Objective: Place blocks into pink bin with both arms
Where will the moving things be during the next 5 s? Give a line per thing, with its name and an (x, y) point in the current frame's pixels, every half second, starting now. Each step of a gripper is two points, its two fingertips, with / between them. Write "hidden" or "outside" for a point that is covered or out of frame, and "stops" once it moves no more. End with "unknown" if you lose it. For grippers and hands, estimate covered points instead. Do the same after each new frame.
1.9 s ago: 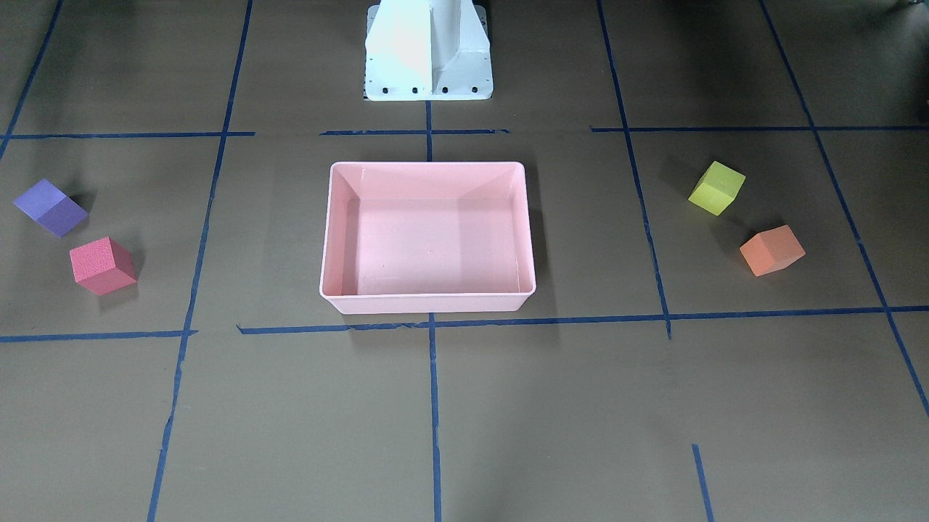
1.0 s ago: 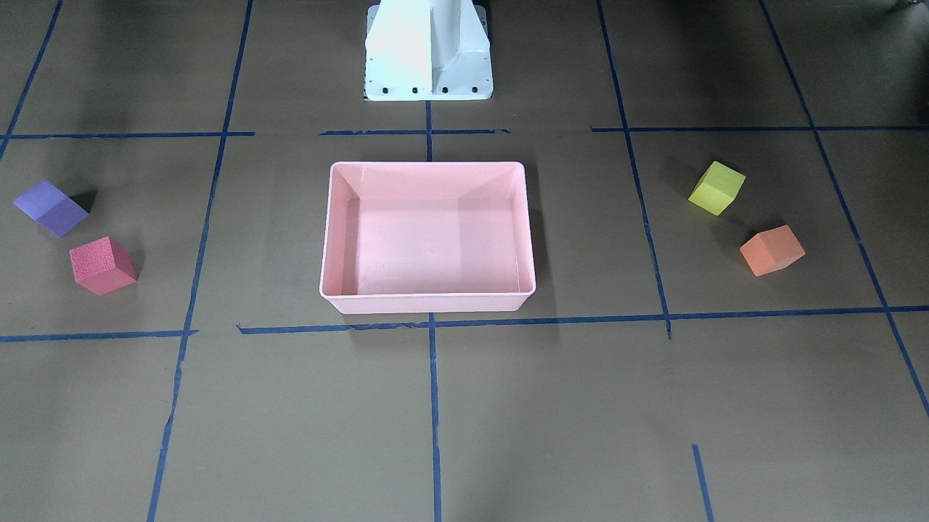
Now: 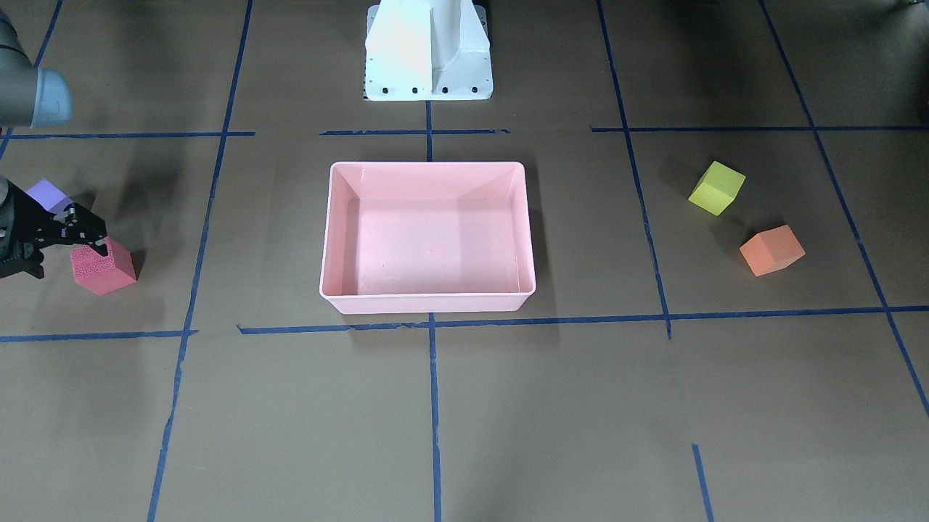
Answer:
red-pink block: (103, 265) (109, 267) (115, 268) (178, 255) (274, 235) (318, 224) (358, 214) stops
robot's left gripper: outside/(923, 120) outside/(922, 120) outside/(922, 120) outside/(922, 120) outside/(923, 120) outside outside outside/(895, 179) (887, 222)/(839, 224) (837, 244)/(794, 252) (807, 244)/(764, 252)
robot's right gripper: (103, 253)/(44, 274) (126, 251)/(71, 271) (138, 253)/(88, 272) (176, 257)/(139, 270) (299, 228)/(259, 236) (419, 183)/(379, 185) (447, 169)/(390, 171) (386, 194)/(324, 204) (256, 234)/(188, 254) (126, 250)/(53, 281) (95, 249)/(23, 282)

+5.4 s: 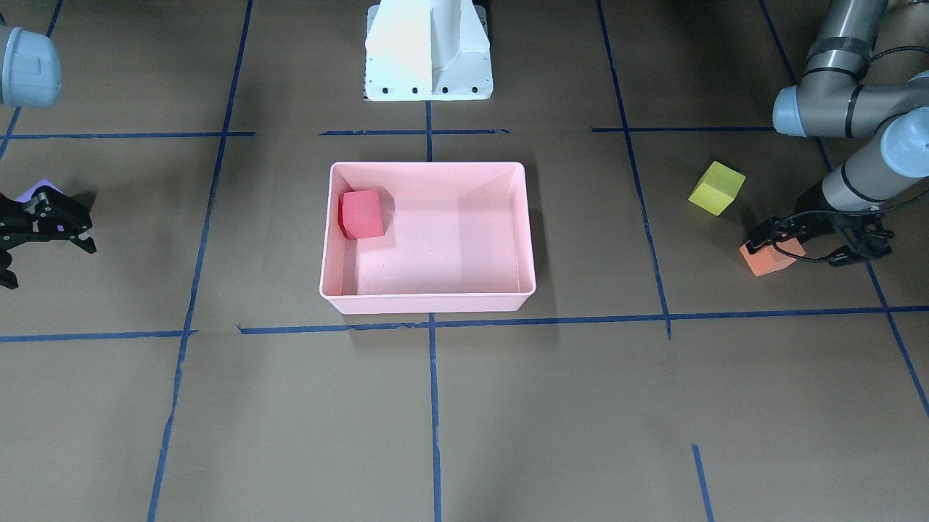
purple block: (51, 207) (51, 207) (51, 207) (51, 207) (51, 207) (51, 207) (52, 208) (55, 209) (59, 210) (85, 215) (144, 220)
orange block: (772, 249) (766, 253) (750, 260) (710, 275) (592, 229) (495, 202) (476, 231) stops
robot's left gripper: (793, 245)/(751, 253) (776, 247)/(743, 253) (762, 254)/(734, 256) (717, 270)/(687, 272) (585, 219)/(550, 222) (505, 190)/(458, 190) (493, 182)/(439, 180) (493, 180)/(439, 178) (493, 179)/(439, 176) (508, 177)/(454, 172) (571, 187)/(516, 175)
robot's right gripper: (90, 249)/(18, 281) (87, 247)/(16, 280) (80, 243)/(10, 276) (25, 221)/outside (3, 185)/outside (26, 183)/outside (54, 187)/(3, 221) (60, 184)/(13, 217) (66, 192)/(33, 216) (95, 195)/(63, 213) (166, 213)/(131, 224)

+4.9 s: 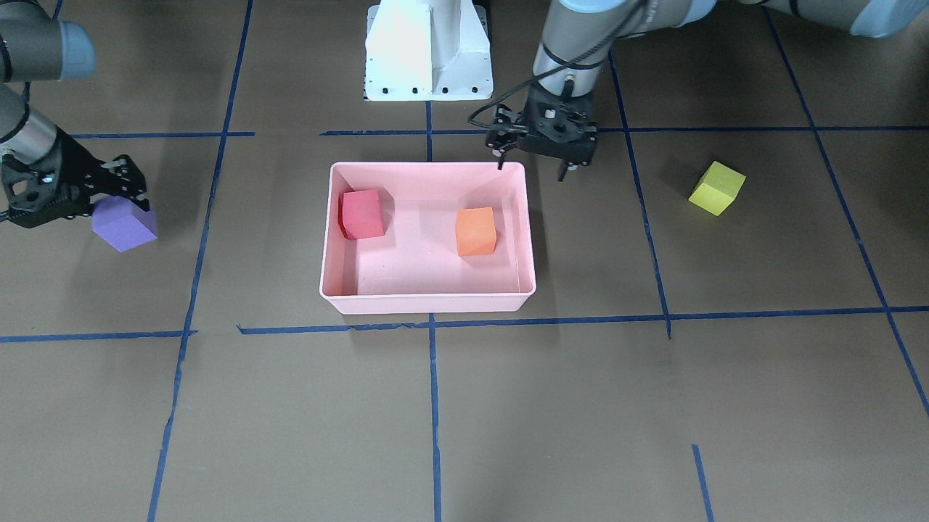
purple block: (123, 222) (242, 210) (334, 202) (366, 204) (399, 206) stops
yellow block: (717, 187) (717, 187) (717, 187) (717, 187) (717, 187) (717, 187) (717, 187) (717, 187) (714, 186) (702, 182) (677, 179)
robot's left gripper: (557, 183)/(503, 173) (658, 204)/(602, 187) (765, 206)/(709, 184) (792, 194)/(739, 171) (783, 190)/(733, 165) (750, 184)/(704, 161) (742, 190)/(697, 170) (745, 196)/(700, 177) (734, 201)/(692, 182) (715, 195)/(686, 182) (694, 193)/(665, 181)
robot's right gripper: (150, 209)/(115, 221) (264, 212)/(227, 219) (376, 182)/(338, 185) (432, 170)/(380, 171) (427, 173)/(372, 176) (413, 175)/(359, 178) (410, 175)/(355, 179) (405, 176)/(351, 180) (400, 178)/(346, 181) (400, 174)/(345, 179) (373, 182)/(316, 192)

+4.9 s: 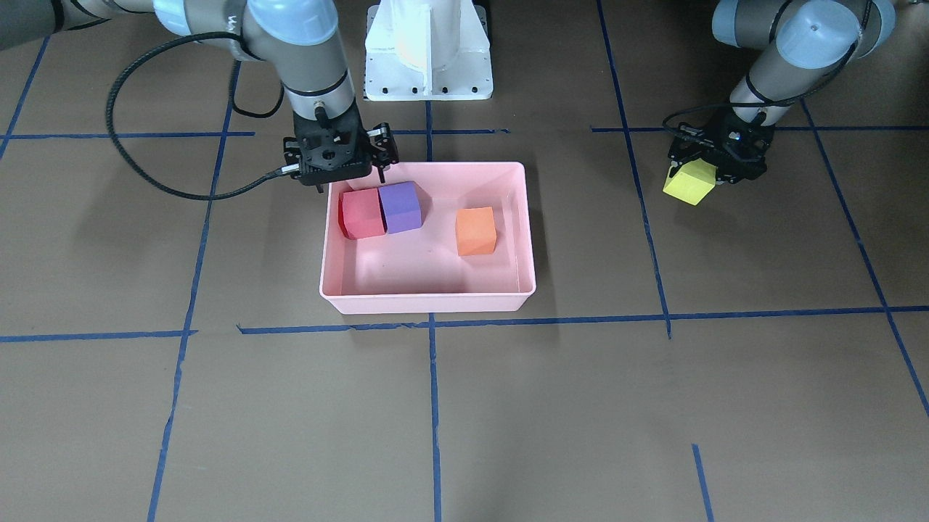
yellow block: (691, 178) (611, 179) (540, 187) (489, 209) (439, 232) (418, 241) stops
robot's left gripper: (701, 191)/(673, 179) (636, 196)/(602, 187) (526, 193)/(490, 189) (449, 216)/(411, 216) (504, 221)/(448, 216) (647, 237)/(590, 222) (855, 226)/(795, 209) outside/(919, 159) outside outside outside
robot's right gripper: (382, 179)/(326, 188) (311, 197)/(251, 214) (193, 218)/(128, 244) (100, 213)/(34, 246) (45, 196)/outside outside outside outside stops

